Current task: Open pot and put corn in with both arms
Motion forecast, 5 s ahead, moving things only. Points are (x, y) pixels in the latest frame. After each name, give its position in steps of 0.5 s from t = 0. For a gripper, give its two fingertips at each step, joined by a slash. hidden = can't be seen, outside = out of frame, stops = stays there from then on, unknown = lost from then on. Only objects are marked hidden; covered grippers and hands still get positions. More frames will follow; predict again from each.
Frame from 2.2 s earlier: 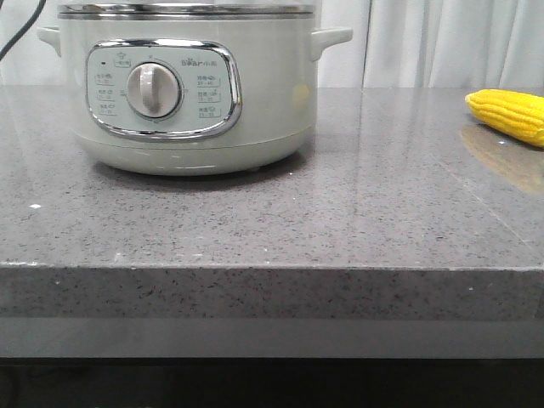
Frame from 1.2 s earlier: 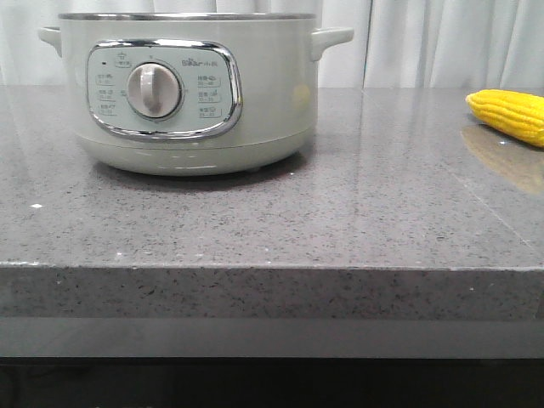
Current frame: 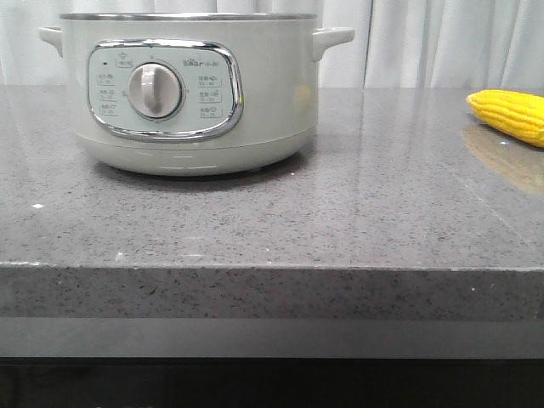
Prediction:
yellow corn cob: (514, 117) (514, 117) (514, 117) (514, 117) (515, 117) (516, 116) hidden hidden (246, 6) (217, 18) (211, 18)
right gripper: outside outside (508, 54)/(542, 49) (486, 100)/(542, 93) (490, 118)/(540, 109) (501, 127)/(539, 116) outside outside outside (197, 31)/(242, 30) (195, 32)/(241, 31)

